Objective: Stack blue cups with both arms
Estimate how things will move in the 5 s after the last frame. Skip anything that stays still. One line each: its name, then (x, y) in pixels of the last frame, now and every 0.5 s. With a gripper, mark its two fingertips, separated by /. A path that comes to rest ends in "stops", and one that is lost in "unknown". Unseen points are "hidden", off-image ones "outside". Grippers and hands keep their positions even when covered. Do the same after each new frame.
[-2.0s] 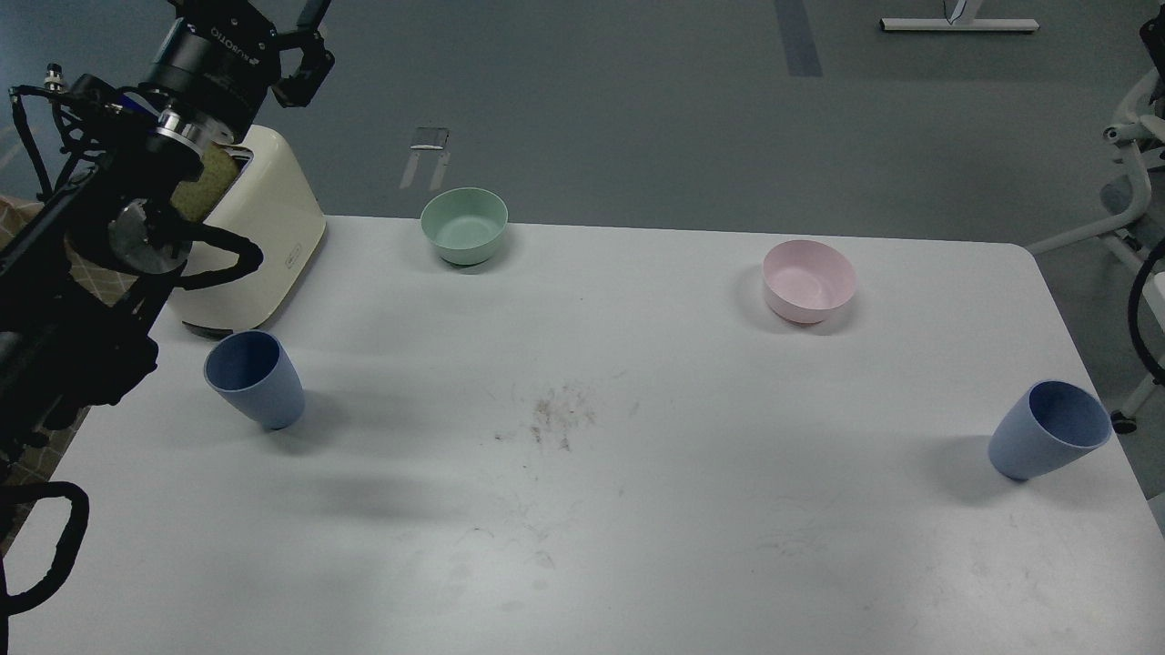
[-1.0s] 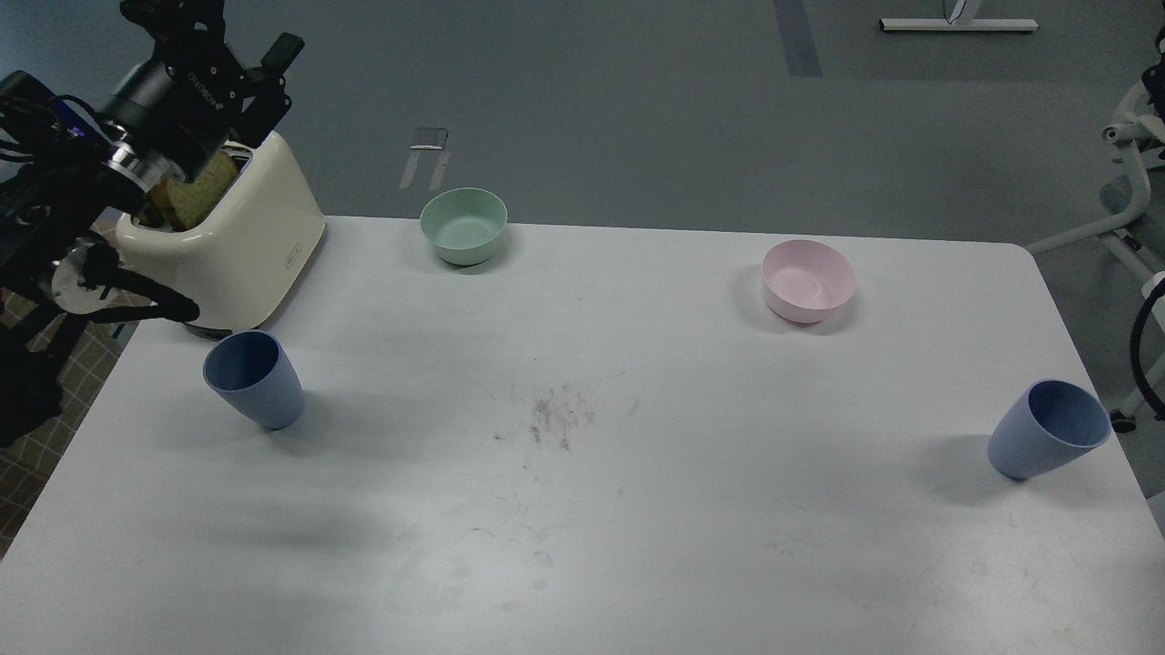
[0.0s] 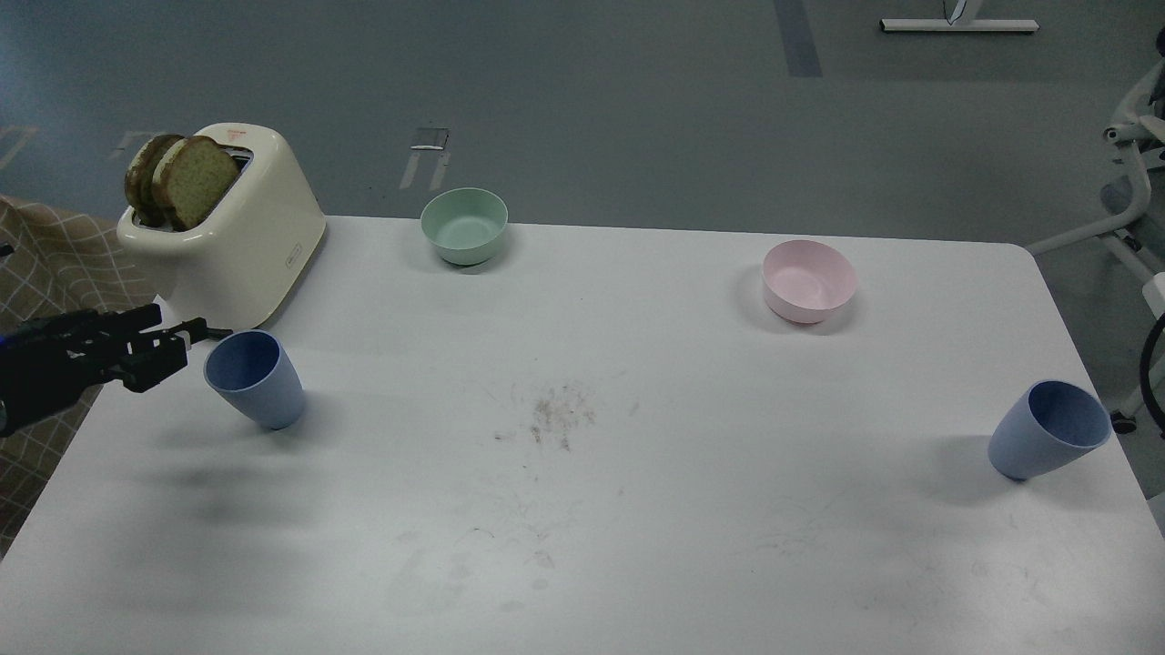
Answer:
blue cup: (257, 380) (257, 380) (257, 380) (300, 277) (545, 280) (598, 354) stops
robot's left gripper: (203, 320)/(161, 307) (251, 355)/(212, 344) (242, 348)/(240, 348) (255, 281)/(255, 281) (503, 220)/(503, 220) (593, 319)/(593, 319) (588, 318)/(588, 318) (599, 338)/(579, 301) (615, 174)/(565, 161) outside outside/(311, 11)

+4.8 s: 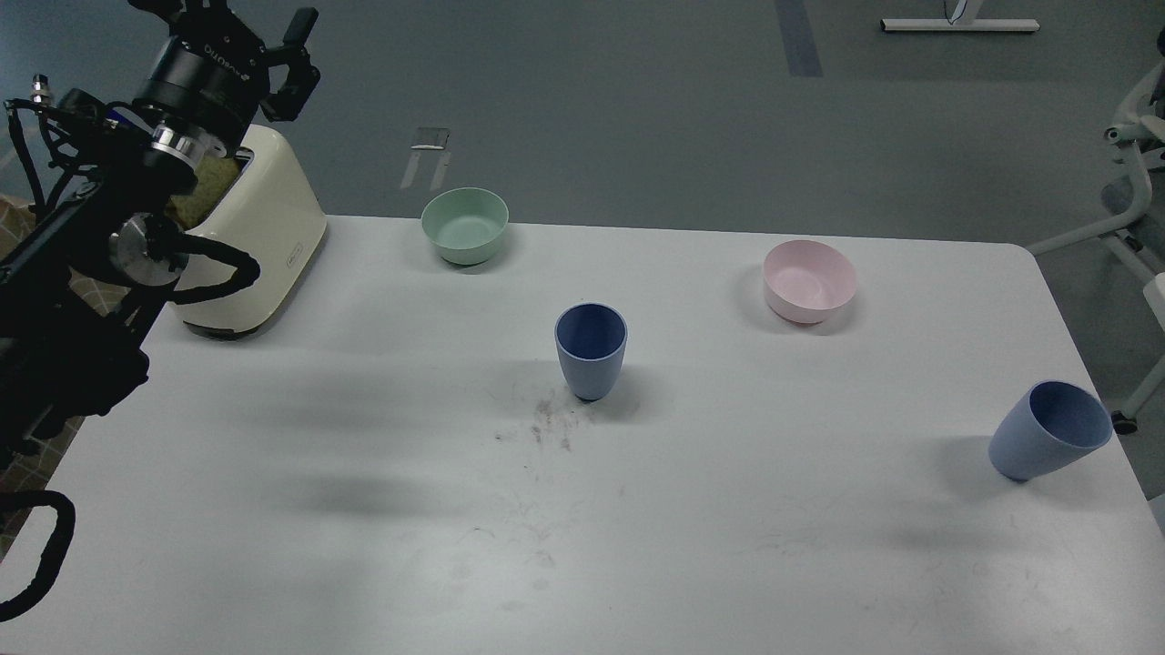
blue cup: (1047, 429) (1047, 429) (1047, 429) (1047, 429) (1045, 429) (1029, 428) (1019, 250) (782, 195) (605, 229) (590, 286) (591, 304)
robot's left gripper: outside outside/(332, 19) outside/(344, 23) outside/(338, 20) outside/(340, 23) outside/(339, 33) outside/(334, 31) outside/(312, 28) stops
robot's right gripper: outside (1144, 366)/outside (1073, 402)/(1126, 417) (1060, 399)/(1106, 407) (1066, 405)/(1095, 410) (1071, 414)/(1071, 414) (1087, 285)/(1087, 285) (836, 127)/(836, 127) (618, 193)/(618, 193) (603, 244)/(603, 244) (607, 275)/(608, 275)

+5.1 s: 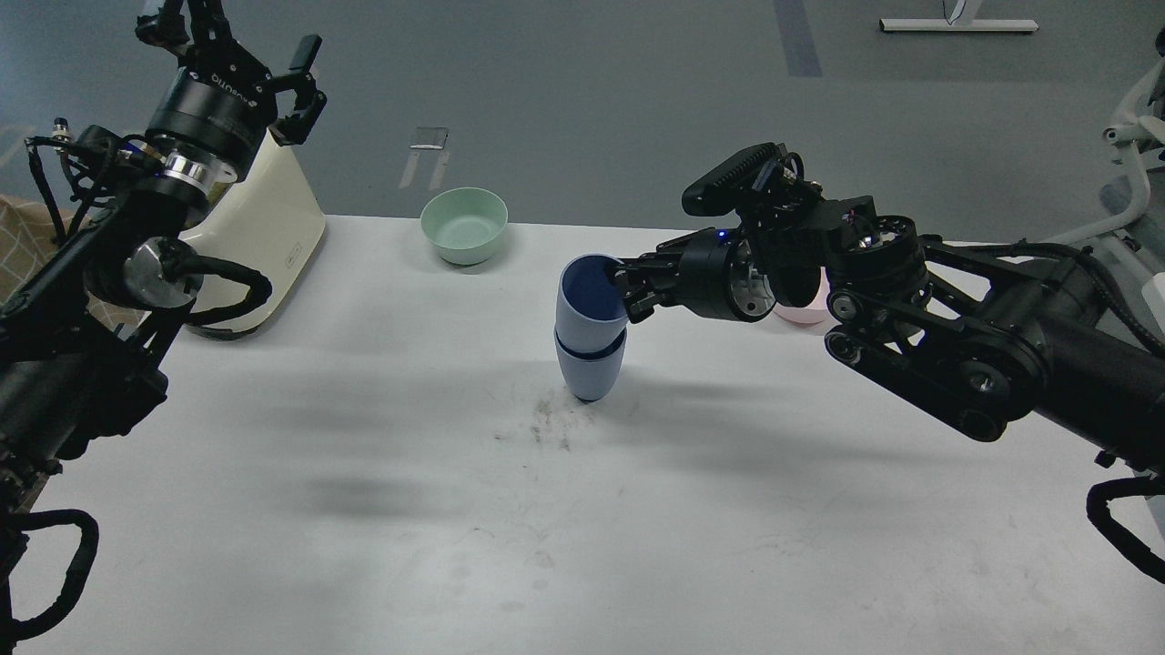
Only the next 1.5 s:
robot's right gripper: (609, 277)/(611, 276) (600, 287)/(619, 274) (606, 106)/(676, 92) outside

